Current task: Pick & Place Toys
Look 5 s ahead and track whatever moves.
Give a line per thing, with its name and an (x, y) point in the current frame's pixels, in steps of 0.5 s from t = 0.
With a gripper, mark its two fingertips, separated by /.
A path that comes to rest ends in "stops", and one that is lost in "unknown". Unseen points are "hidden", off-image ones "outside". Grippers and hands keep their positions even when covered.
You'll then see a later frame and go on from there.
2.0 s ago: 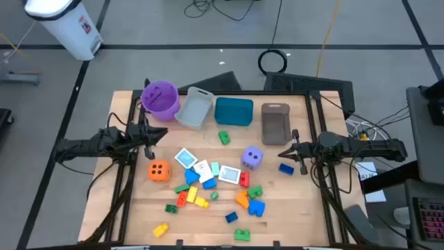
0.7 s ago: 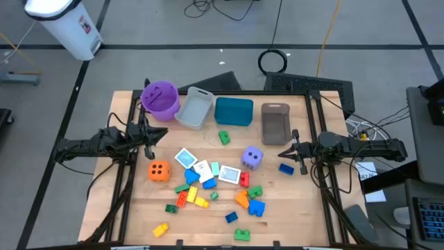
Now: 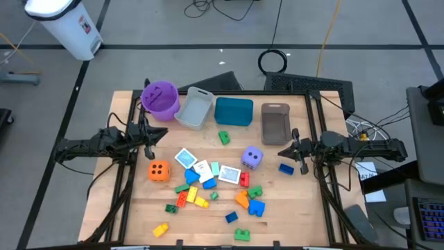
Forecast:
robot's left gripper: (169, 129)/(169, 131) (169, 129)/(169, 131) (165, 125)/(165, 127) (157, 121)/(156, 123) (171, 136)/(171, 140) (180, 130)/(180, 146) (188, 131)/(188, 148) (190, 126)/(191, 142) (189, 123)/(191, 139) (190, 129)/(191, 142) (191, 138)/(190, 152)
robot's right gripper: (278, 154)/(278, 154) (283, 143)/(283, 143) (267, 146)/(267, 146) (247, 151)/(247, 151) (239, 143)/(239, 143) (234, 145)/(234, 145) (238, 156)/(238, 156) (248, 153)/(248, 140) (252, 159)/(246, 141) (255, 158)/(243, 145) (261, 161)/(249, 147)

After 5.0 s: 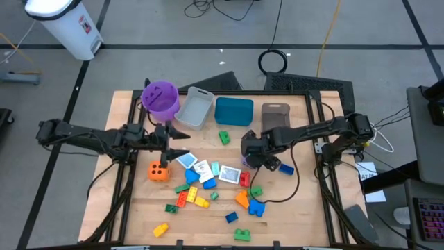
purple die: (252, 157) (252, 157) (249, 156) (243, 153) (238, 150) (238, 148) (246, 136) (256, 123) (266, 109) (274, 110) (276, 111)
robot's left gripper: (191, 138)/(190, 152) (196, 140)/(196, 154) (197, 141)/(199, 154) (197, 141)/(199, 154) (197, 138)/(199, 151) (196, 136)/(199, 149) stops
robot's right gripper: (261, 161)/(249, 147) (263, 165)/(252, 152) (256, 163)/(247, 150) (249, 161)/(242, 149) (244, 157)/(241, 147) (243, 153)/(241, 145) (242, 149)/(240, 142) (246, 135)/(246, 129) (269, 116)/(270, 110) (277, 115)/(279, 109) (275, 119)/(277, 113)

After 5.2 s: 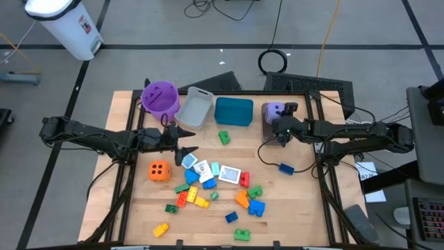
robot's right gripper: (276, 119)/(277, 113) (275, 121)/(276, 114) (276, 120)/(277, 113) (275, 120)/(277, 113) (275, 120)/(276, 112) (274, 130)/(274, 124) (277, 128)/(277, 128) (280, 125)/(280, 125) (281, 117)/(281, 117) (281, 119)/(282, 117) (281, 122)/(283, 115)

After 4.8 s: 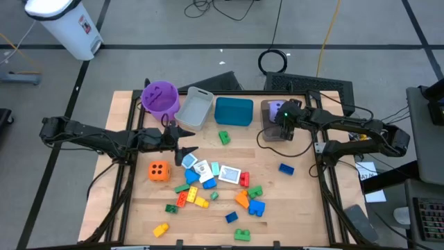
robot's left gripper: (196, 134)/(199, 147) (196, 134)/(199, 147) (196, 134)/(199, 147) (196, 130)/(199, 143) (196, 133)/(199, 147) (194, 149)/(195, 164) (196, 162)/(196, 176) (198, 168)/(197, 181) (196, 173)/(196, 183) (194, 178)/(194, 181) (195, 180)/(195, 181)
robot's right gripper: (281, 121)/(282, 116) (280, 123)/(283, 114) (278, 125)/(280, 117) (279, 106)/(284, 99) (256, 130)/(258, 122) (242, 155)/(242, 147) (240, 155)/(240, 146) (241, 156)/(241, 147) (244, 157)/(244, 149) stops

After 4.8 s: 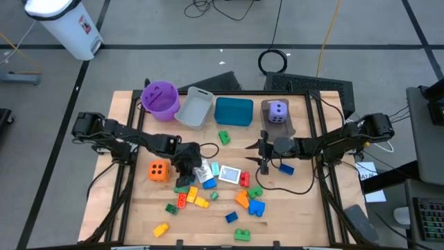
blue triangular block: (191, 178) (195, 176) hidden hidden hidden (195, 106) (195, 109) stops
robot's left gripper: (193, 181)/(193, 181) (201, 177)/(201, 177) (207, 145)/(207, 146) (200, 107)/(200, 108) (199, 100)/(199, 101) (198, 107)/(198, 108) (199, 113)/(200, 114) (199, 110)/(200, 113) (199, 102)/(202, 107) (185, 110)/(188, 116) (173, 109)/(176, 114)

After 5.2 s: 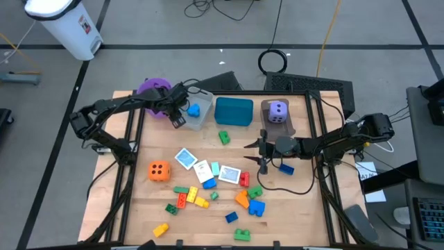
robot's left gripper: (173, 110)/(176, 114) (183, 111)/(186, 116) (191, 112)/(193, 117) (205, 113)/(207, 118) (205, 111)/(206, 116) (205, 112)/(207, 117) (198, 130)/(199, 135) (207, 152)/(207, 158) (212, 158)/(212, 164) (216, 161)/(216, 167) (217, 161)/(217, 167)
robot's right gripper: (243, 156)/(243, 148) (243, 156)/(243, 148) (243, 156)/(243, 148) (243, 156)/(243, 148) (243, 156)/(243, 148) (243, 156)/(243, 148) (243, 156)/(243, 148) (241, 165)/(240, 156) (248, 179)/(250, 173) (250, 179)/(252, 175) (246, 180)/(249, 177)

